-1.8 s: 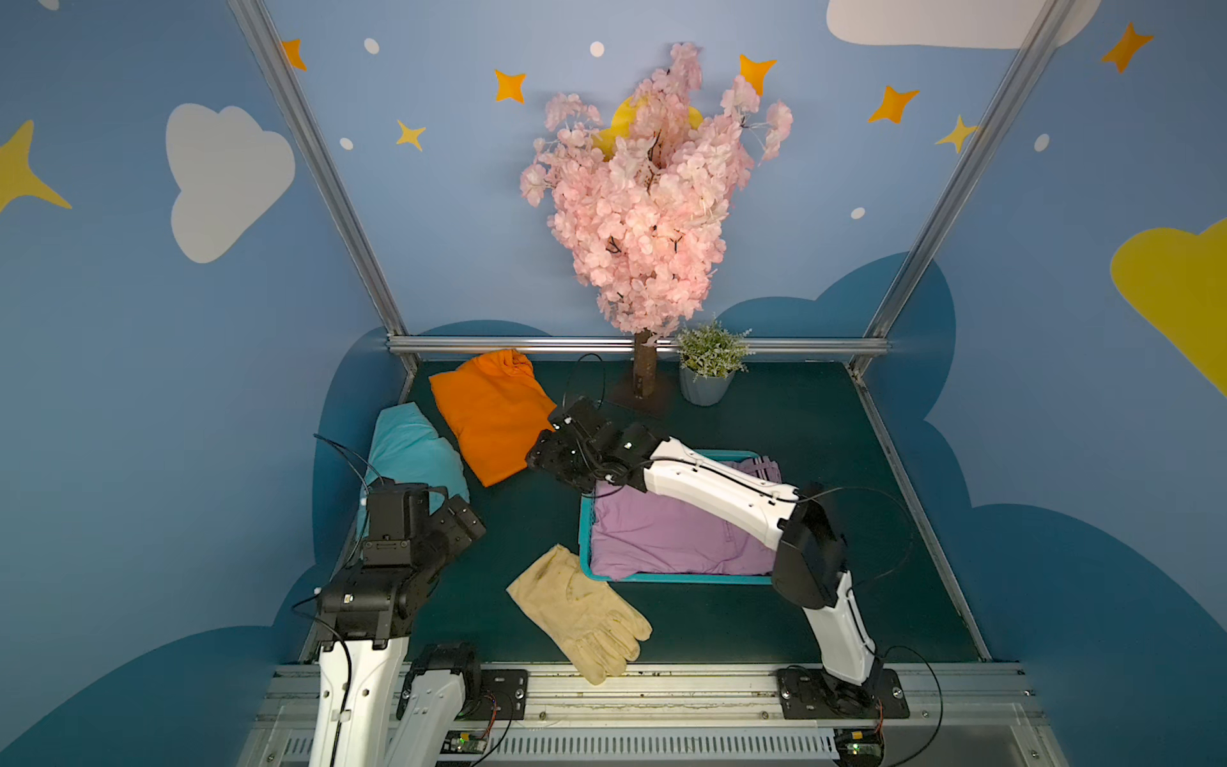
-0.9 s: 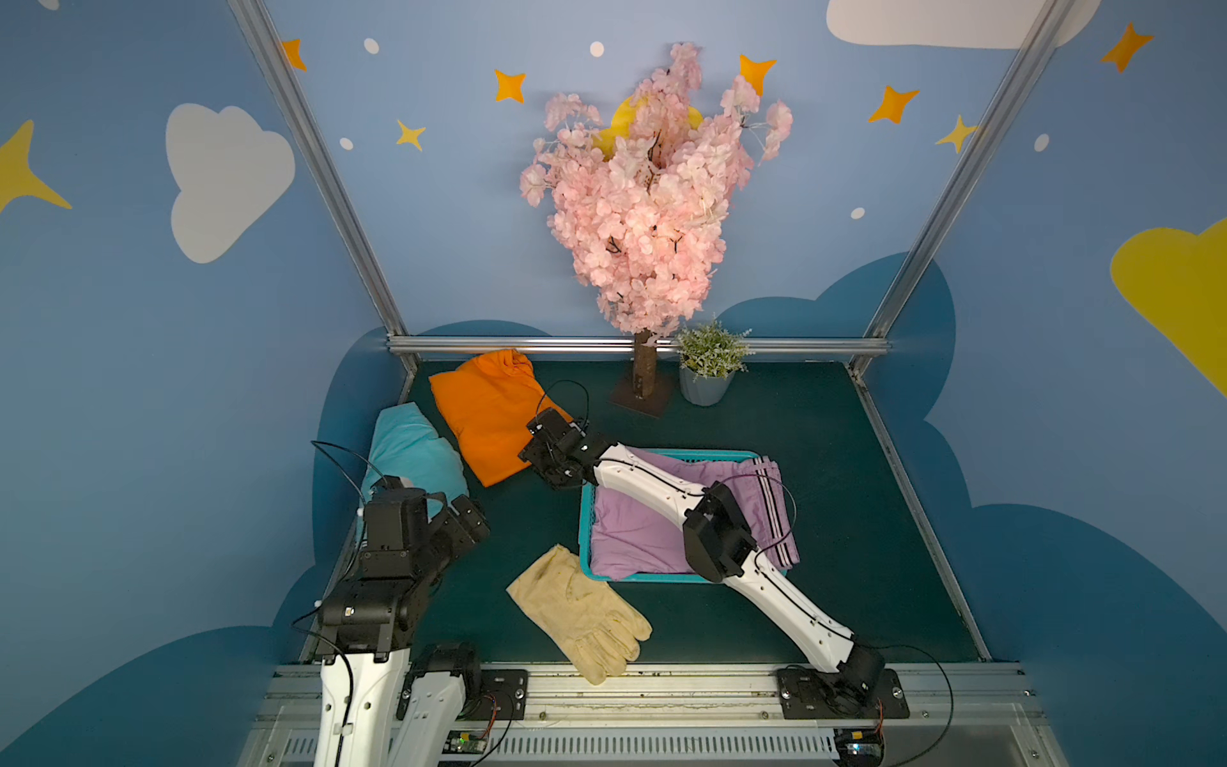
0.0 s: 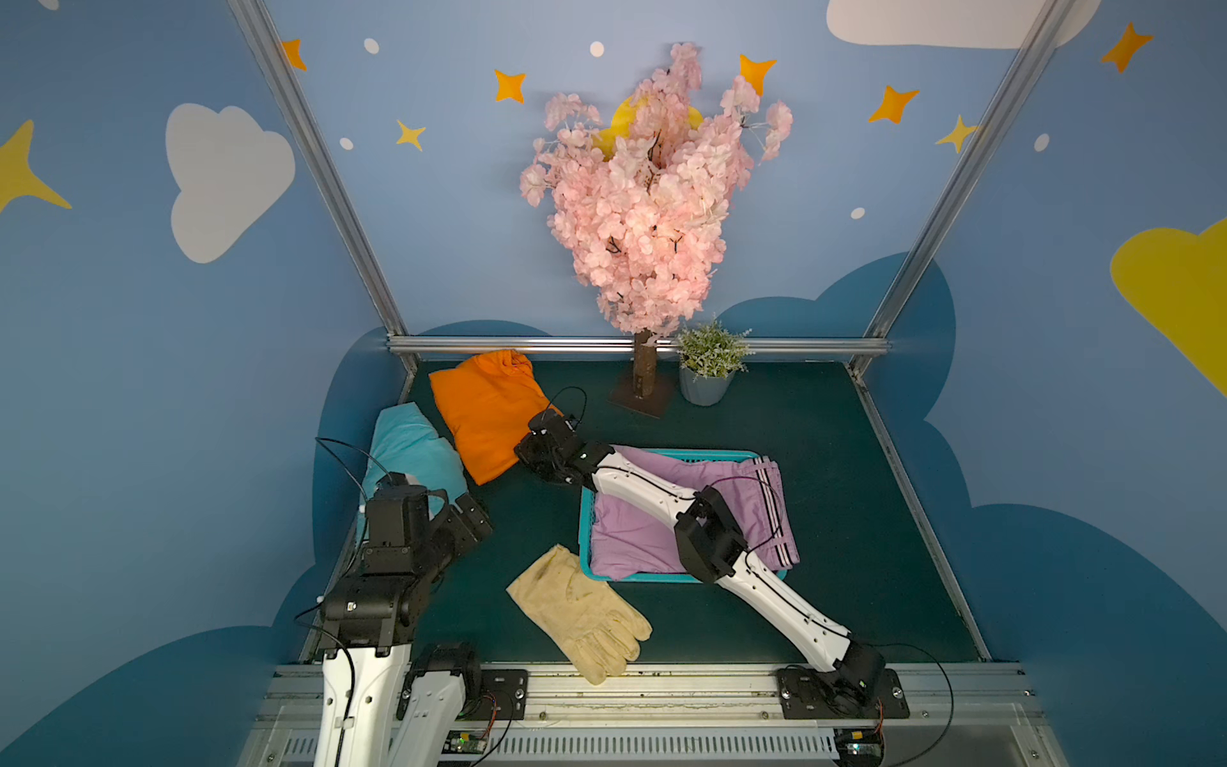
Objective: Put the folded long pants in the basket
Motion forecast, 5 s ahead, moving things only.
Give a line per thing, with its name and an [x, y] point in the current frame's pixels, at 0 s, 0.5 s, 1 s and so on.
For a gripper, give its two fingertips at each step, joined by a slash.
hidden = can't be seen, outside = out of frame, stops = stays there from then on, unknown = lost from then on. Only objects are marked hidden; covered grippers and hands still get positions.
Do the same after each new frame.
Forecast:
orange folded pants: [495, 412] [513, 433] [567, 463] [588, 476] [589, 478] [589, 480] [588, 483] [587, 486] [588, 492] stops
purple folded pants: [692, 516] [707, 522] [774, 536] [805, 539] [809, 539] [810, 539] [815, 543] stops
teal plastic basket: [679, 518] [695, 524] [764, 538] [795, 543] [800, 543] [800, 543] [805, 545] stops
robot's left gripper: [439, 536]/[482, 504] [447, 533]/[489, 503] [488, 483]/[526, 461] [566, 444]/[574, 440] [568, 421]/[577, 414] [553, 417]/[567, 408] [534, 467]/[548, 459] [515, 496]/[531, 486] [489, 502]/[500, 496] [495, 511]/[503, 508] [494, 492]/[514, 483]
robot's right gripper: [518, 451]/[518, 451] [549, 470]/[549, 471] [631, 493]/[632, 493] [659, 505]/[660, 505] [660, 509]/[661, 509] stops

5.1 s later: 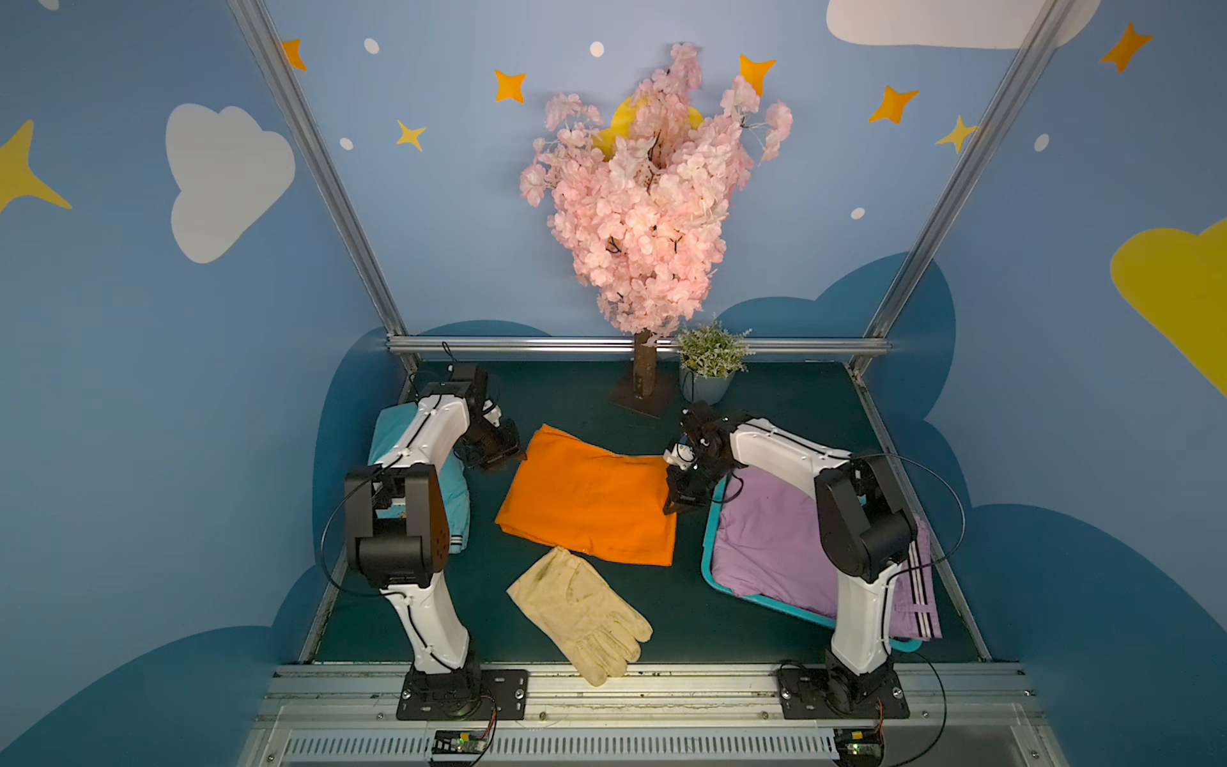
orange folded pants: [589, 499] [589, 499] [586, 495] [580, 479] [633, 465] [761, 496] [818, 540] [791, 534] [721, 503] [673, 468] [679, 479]
purple folded pants: [820, 543] [820, 543] [820, 543] [819, 545] [817, 548] [817, 548] [817, 548] [789, 538] [721, 511] [671, 485] [671, 485]
teal plastic basket: [811, 546] [811, 546] [811, 546] [809, 549] [807, 552] [807, 552] [807, 552] [780, 542] [713, 514] [661, 485] [661, 485]
robot's left gripper: [506, 466]/[525, 457] [516, 481]/[535, 473] [525, 477]/[525, 477] [498, 454]/[499, 453] [536, 435]/[537, 435] [672, 457]/[672, 457] [743, 493]/[743, 493] [712, 509]/[713, 509] [608, 486]/[608, 486] [586, 444]/[587, 444] [585, 475]/[585, 475]
robot's right gripper: [667, 512]/[669, 513] [667, 512]/[669, 512] [667, 509]/[668, 510] [644, 481]/[646, 482] [725, 454]/[727, 454] [862, 526]/[864, 527] [919, 550]/[922, 551] [890, 549]/[893, 549] [777, 492]/[779, 493] [754, 447]/[755, 448] [759, 460]/[761, 460]

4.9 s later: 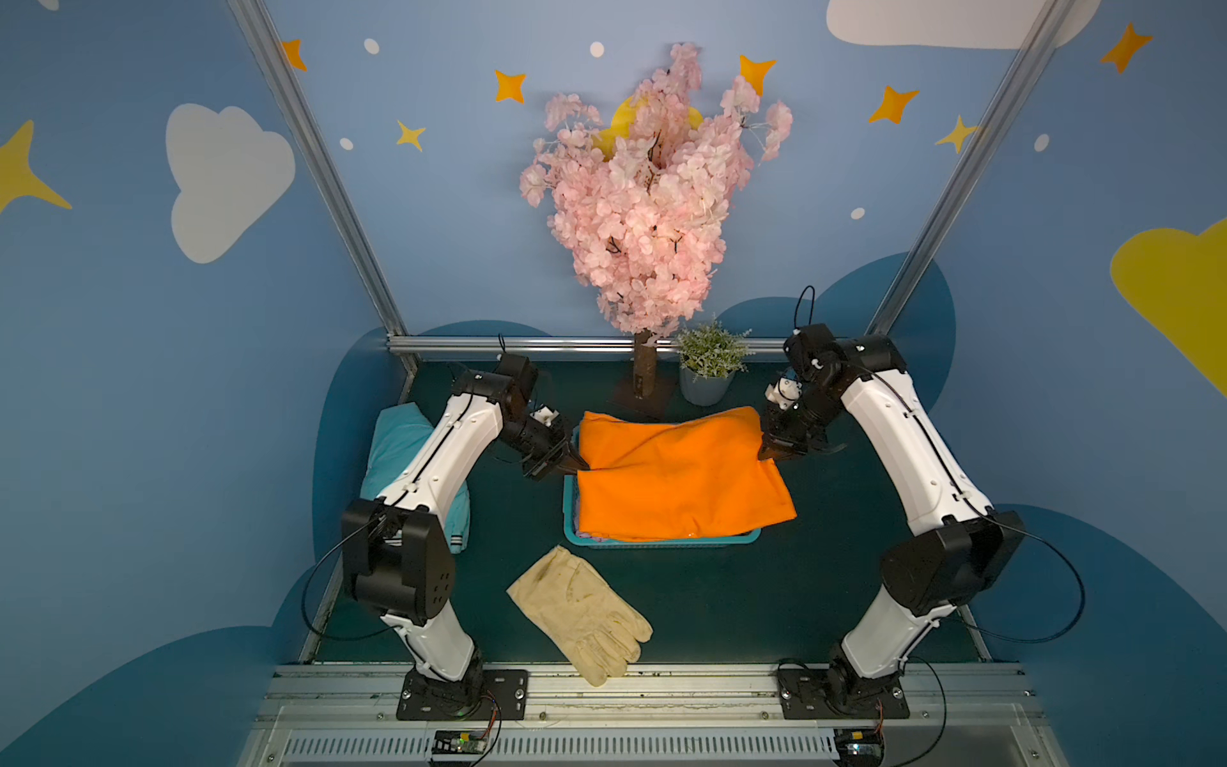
turquoise folded pants: [412, 485] [412, 485] [412, 485] [412, 485] [412, 485] [412, 485] [412, 485] [412, 483] [412, 479] [389, 495] [462, 468]
robot's left gripper: [585, 469]/[585, 469] [578, 486]/[579, 486] [574, 470]/[574, 469] [570, 481]/[584, 471] [452, 480]/[498, 451] [429, 579]/[455, 532] [411, 575]/[421, 535] [412, 555]/[414, 531] [406, 530]/[406, 528] [373, 480]/[374, 478] [515, 452]/[516, 452]
robot's right gripper: [762, 457]/[764, 457] [749, 471]/[751, 471] [747, 464]/[748, 465] [746, 471]/[748, 472] [734, 434]/[762, 443] [703, 452]/[726, 458] [697, 459]/[721, 464] [696, 466]/[720, 471] [695, 468]/[719, 472] [698, 473]/[723, 477] [707, 479]/[732, 483]

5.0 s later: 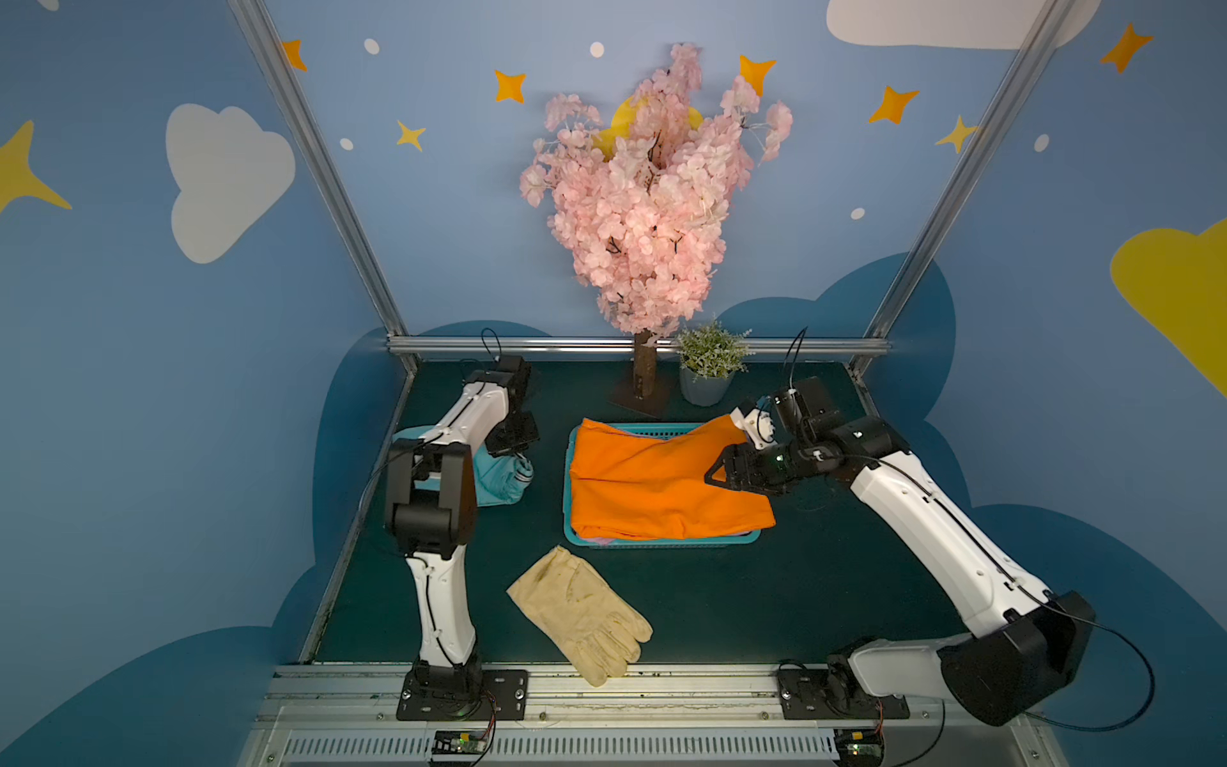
orange folded pants: [667, 481] [667, 481] [667, 481] [669, 481] [671, 481] [674, 481] [686, 478] [746, 471] [776, 468] stops
purple folded pants: [671, 485] [671, 485] [671, 485] [671, 485] [671, 485] [671, 485] [683, 484] [743, 477] [772, 474] stops
teal plastic basket: [661, 485] [661, 485] [661, 485] [661, 485] [661, 485] [661, 485] [673, 484] [732, 477] [761, 474] stops
robot's left gripper: [514, 452]/[516, 451] [522, 438]/[554, 429] [445, 470]/[451, 461] [428, 499]/[434, 490] [424, 508]/[431, 499] [427, 502]/[434, 493] [429, 502]/[436, 493] [428, 500]/[436, 490] stops
robot's right gripper: [707, 479]/[732, 483] [705, 480]/[731, 486] [531, 474]/[554, 474] [536, 486]/[557, 490] [607, 468]/[629, 471] [523, 473]/[546, 473] [536, 491]/[556, 490] [597, 482]/[620, 480] [560, 474]/[584, 478] [543, 467]/[560, 475] [540, 474]/[541, 475]

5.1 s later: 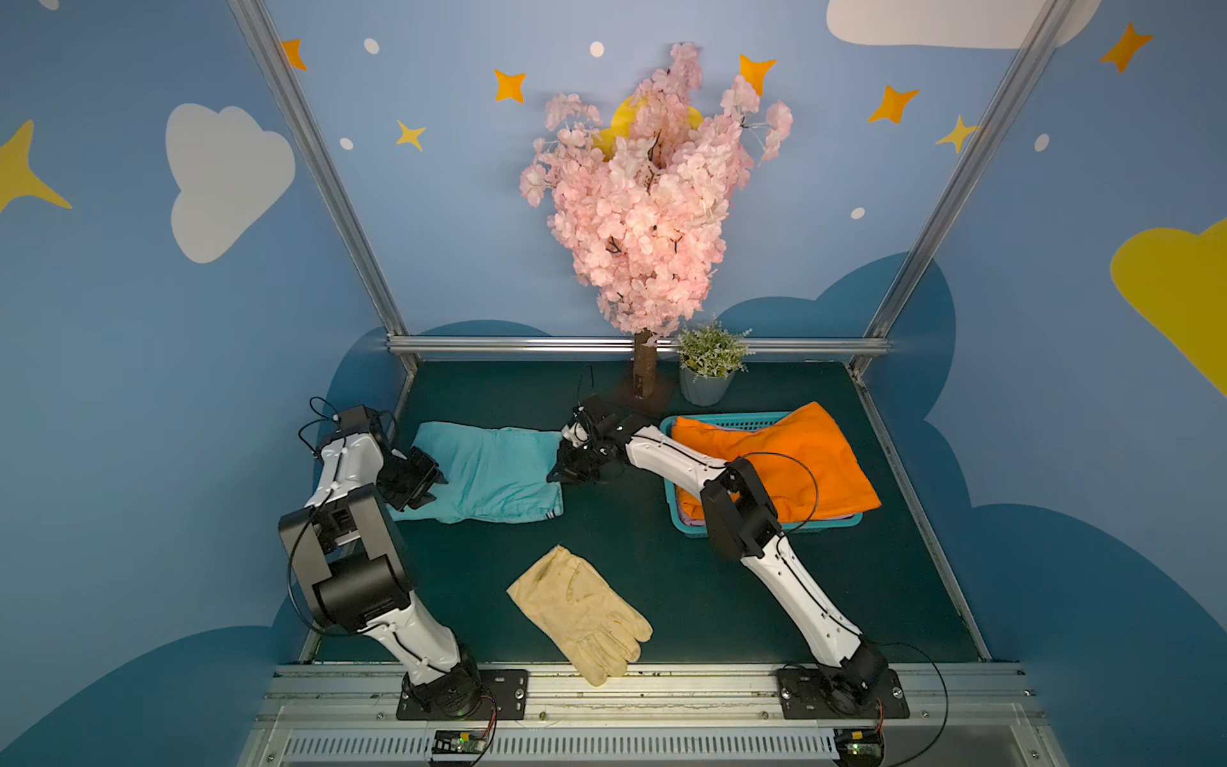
orange folded pants: [776, 468] [781, 468] [782, 468] [782, 468] [782, 468] [782, 468] [782, 468] [782, 468] [734, 476] [640, 489] [640, 489]
turquoise folded pants: [481, 474] [530, 482] [550, 485] [548, 484] [556, 469] [653, 428] [790, 431] [776, 447] [729, 454] [637, 468] [638, 462]
purple folded pants: [773, 474] [777, 474] [778, 474] [778, 474] [778, 474] [778, 474] [778, 474] [778, 474] hidden [638, 493] [638, 493]
teal plastic basket: [761, 474] [765, 474] [767, 474] [767, 474] [767, 474] [767, 474] [767, 474] [767, 474] [721, 479] [631, 491] [631, 491]
robot's left gripper: [434, 497]/[445, 482] [451, 497]/[471, 478] [463, 509]/[482, 492] [483, 493]/[488, 487] [465, 476]/[466, 474] [574, 442]/[575, 441] [702, 436]/[703, 435] [689, 462]/[691, 461] [640, 472]/[641, 471] [550, 479]/[551, 478] [549, 476]/[549, 475]
robot's right gripper: [550, 479]/[552, 479] [622, 479]/[624, 479] [623, 480]/[624, 480] [620, 484]/[621, 484] [606, 462]/[608, 462] [748, 405]/[750, 406] [863, 416]/[865, 418] [849, 431]/[851, 433] [797, 444]/[799, 445] [714, 449]/[715, 450] [721, 443]/[722, 444]

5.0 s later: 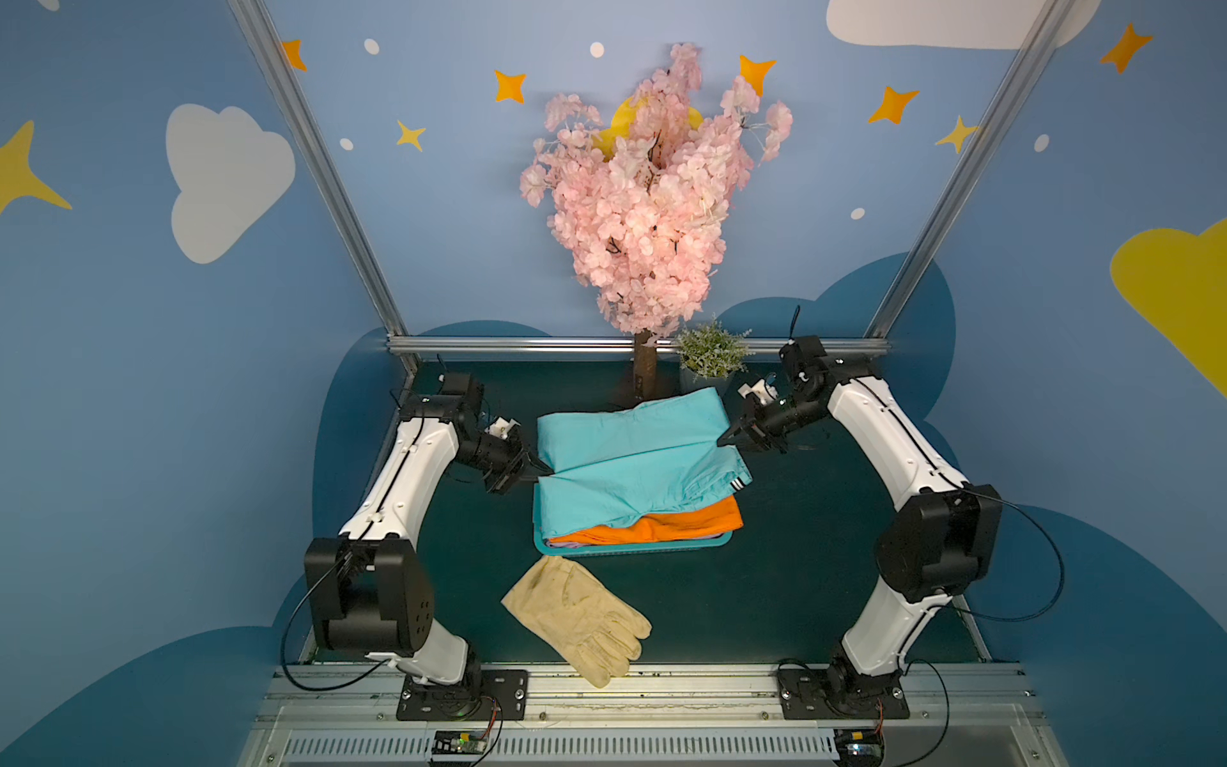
robot's left gripper: [549, 476]/[549, 475] [553, 499]/[554, 498] [527, 485]/[541, 474] [564, 494]/[571, 488] [559, 522]/[565, 517] [552, 457]/[563, 446] [562, 454]/[569, 446] [549, 451]/[557, 441] [574, 525]/[582, 517] [571, 524]/[578, 516] [574, 536]/[581, 530]
robot's right gripper: [721, 443]/[722, 444] [717, 467]/[718, 468] [721, 461]/[733, 472] [718, 481]/[729, 492] [720, 499]/[724, 503] [725, 429]/[740, 441] [691, 425]/[691, 426] [699, 424]/[699, 425] [701, 497]/[702, 497] [701, 499]/[701, 499] [710, 513]/[710, 513]

